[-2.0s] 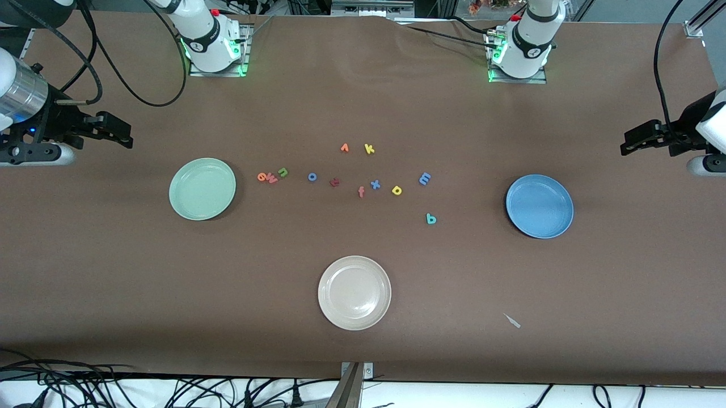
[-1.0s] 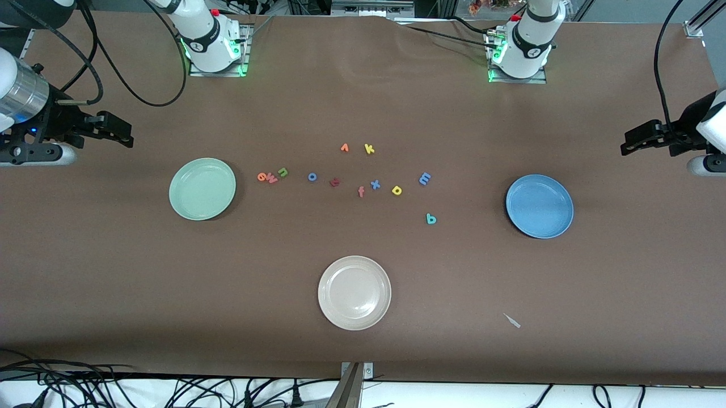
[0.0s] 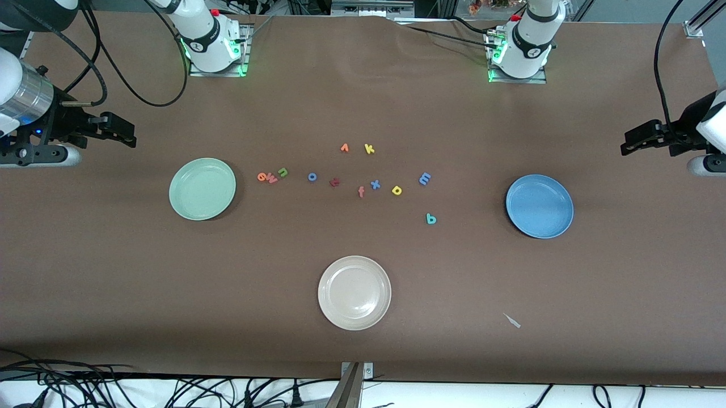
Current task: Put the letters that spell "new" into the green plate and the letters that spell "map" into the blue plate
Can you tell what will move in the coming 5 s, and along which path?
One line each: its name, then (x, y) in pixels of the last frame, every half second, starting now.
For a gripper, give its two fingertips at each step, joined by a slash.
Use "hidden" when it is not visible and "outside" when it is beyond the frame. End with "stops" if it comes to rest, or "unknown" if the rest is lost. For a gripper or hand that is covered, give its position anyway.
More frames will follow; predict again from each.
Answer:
robot's left gripper: (623, 153)/(668, 154) (623, 153)/(668, 154) (623, 152)/(668, 154) (623, 152)/(668, 154) (617, 163)/(661, 164) (583, 175)/(622, 179) (496, 191)/(533, 195) (450, 212)/(483, 214) (426, 222)/(457, 222) (421, 221)/(449, 220) (421, 218)/(442, 217)
robot's right gripper: (88, 144)/(133, 143) (85, 146)/(133, 145) (104, 161)/(148, 159) (151, 173)/(188, 179) (193, 177)/(226, 184) (231, 167)/(259, 176) (227, 160)/(255, 170) (236, 166)/(259, 179) (247, 171)/(266, 187) stops

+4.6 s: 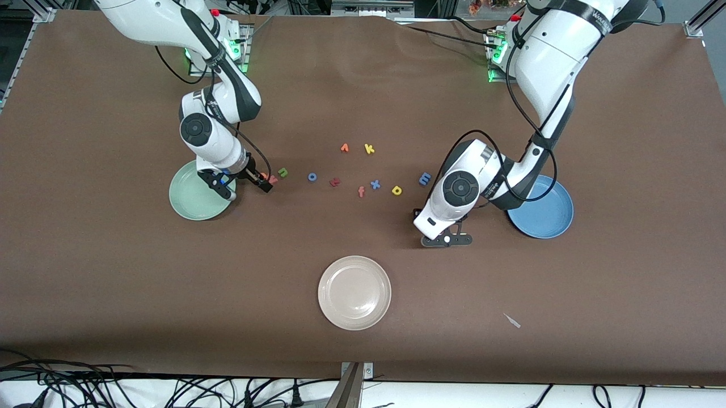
orange letter e: (262, 177) hidden (262, 177) (262, 177) hidden hidden hidden hidden hidden hidden (209, 197)
robot's left gripper: (422, 221)/(448, 220) (420, 219)/(440, 218) (421, 219)/(436, 219) (424, 220)/(433, 219) (465, 218)/(474, 219) (520, 211)/(529, 215) (531, 203)/(540, 208) (511, 193)/(539, 207) (464, 180)/(491, 196) (417, 170)/(443, 185) (416, 175)/(441, 187)
robot's right gripper: (249, 172)/(268, 188) (251, 171)/(267, 185) (262, 170)/(275, 181) (262, 170)/(275, 181) (258, 172)/(271, 182) (258, 176)/(267, 182) (257, 178)/(264, 183) (211, 185)/(219, 189) (195, 183)/(214, 190) (236, 172)/(253, 184) (259, 171)/(272, 184)

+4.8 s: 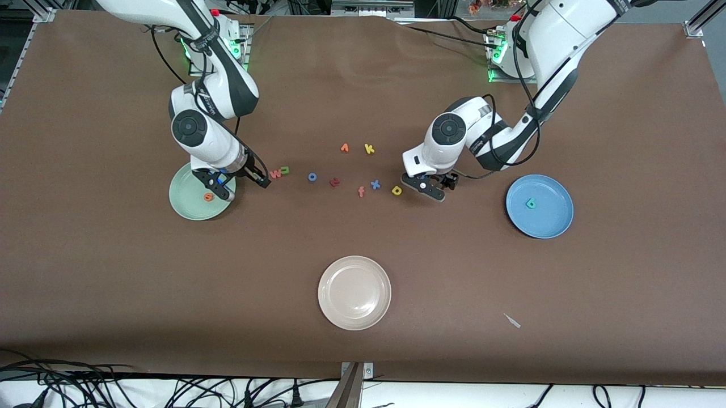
red letter w: (275, 175) hidden hidden hidden hidden hidden hidden hidden (214, 186) stops
robot's left gripper: (417, 174)/(442, 187) (414, 175)/(436, 186) (421, 180)/(428, 184) (459, 191)/(467, 195) (529, 198)/(537, 204) (528, 196)/(546, 210) (486, 193)/(514, 205) (415, 192)/(446, 195) (389, 189)/(418, 187) (391, 192)/(412, 190) (394, 192)/(404, 191)
robot's right gripper: (251, 170)/(266, 183) (269, 169)/(282, 182) (270, 167)/(282, 180) (271, 168)/(282, 179) (274, 172)/(279, 177) (249, 177)/(255, 182) (205, 183)/(213, 187) (217, 176)/(231, 185) (267, 166)/(279, 176) (277, 165)/(288, 175) (282, 164)/(293, 173)

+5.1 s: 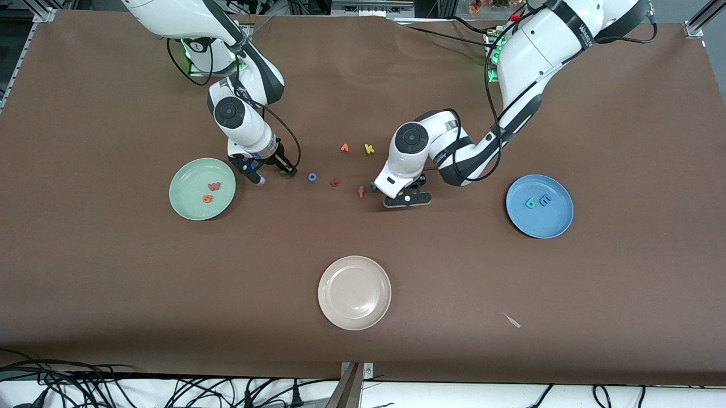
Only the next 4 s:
green letter n: hidden hidden hidden (280, 172) hidden hidden (201, 189) stops
robot's left gripper: (394, 192)/(404, 191) (420, 196)/(430, 196) (495, 203)/(506, 206) (543, 203)/(556, 212) (573, 196)/(602, 212) (608, 194)/(641, 206) (624, 192)/(662, 198) (627, 167)/(673, 172) (613, 151)/(657, 157)
robot's right gripper: (282, 164)/(293, 173) (282, 164)/(293, 173) (282, 165)/(291, 172) (283, 166)/(290, 172) (276, 169)/(282, 174) (228, 177)/(237, 182) (186, 179)/(205, 187) (151, 173)/(186, 183) (118, 151)/(161, 154)

